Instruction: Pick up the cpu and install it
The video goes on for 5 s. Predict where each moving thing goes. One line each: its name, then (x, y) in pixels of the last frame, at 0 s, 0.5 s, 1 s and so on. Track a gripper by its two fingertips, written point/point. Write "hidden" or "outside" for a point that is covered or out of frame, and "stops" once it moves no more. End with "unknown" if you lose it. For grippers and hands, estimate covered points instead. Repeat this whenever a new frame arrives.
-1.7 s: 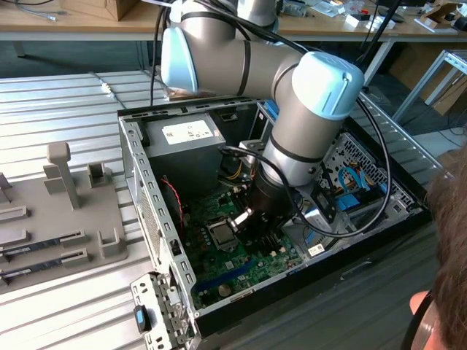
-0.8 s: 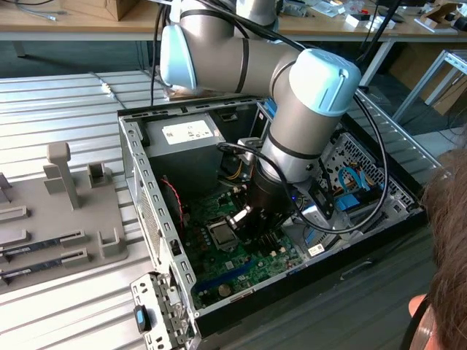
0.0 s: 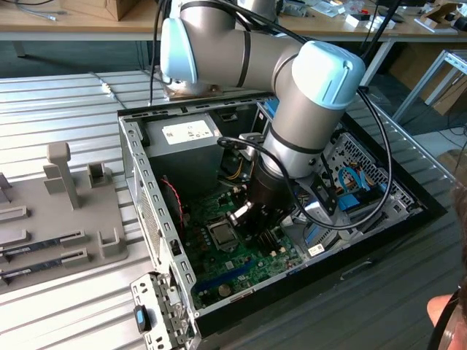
gripper: (249, 243)/(249, 243) (248, 242)/(248, 242) (248, 240)/(247, 240) (248, 238)/(248, 238) (249, 235)/(249, 235) (249, 232)/(249, 232) (249, 229)/(249, 229) (249, 228)/(249, 228) (249, 227)/(249, 227) (249, 224)/(249, 224) (257, 227)/(244, 231)

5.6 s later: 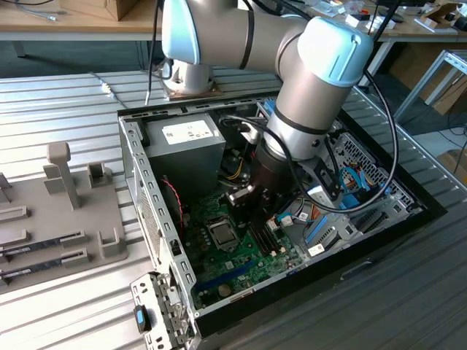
gripper: (257, 229)/(241, 233) (254, 230)/(239, 234) (252, 231)/(236, 234) (253, 231)/(238, 234) (252, 232)/(237, 235) (251, 232)/(236, 235) (246, 234)/(241, 235) (245, 233)/(242, 234) (246, 229)/(242, 230) (244, 225)/(241, 226) (244, 222)/(242, 223)

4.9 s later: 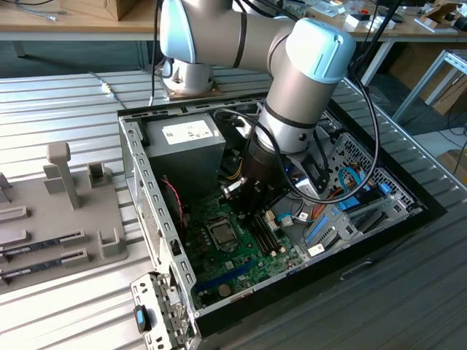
gripper: (244, 223)/(242, 223) (244, 218)/(242, 219) (244, 215)/(242, 215) (241, 209)/(239, 209) (239, 204)/(237, 205) (238, 201)/(236, 201) (235, 196)/(233, 196) (233, 191)/(231, 191) stops

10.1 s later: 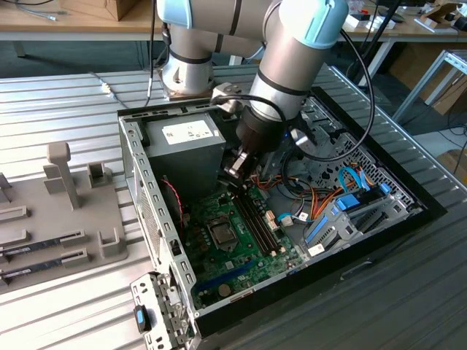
gripper: (236, 191)/(235, 192) (237, 192)/(236, 193) (239, 193)/(238, 194) (243, 192)/(242, 193) (245, 191)/(245, 192) (245, 187)/(244, 188) (244, 184)/(243, 186) (242, 184)/(242, 186) (239, 185)/(238, 187) (236, 188)/(235, 189) (237, 195)/(236, 197)

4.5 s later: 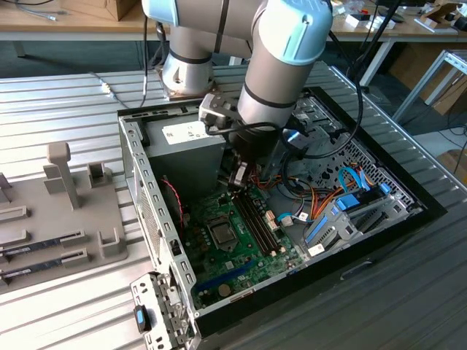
gripper: (236, 188)/(235, 189) (237, 195)/(236, 197) (237, 196)/(237, 198) (237, 197)/(237, 199) (238, 198)/(237, 199) (239, 199)/(238, 201) (240, 201)/(239, 203) (240, 200)/(240, 202) (241, 200)/(240, 202) (242, 202)/(242, 204) (243, 204)/(243, 206)

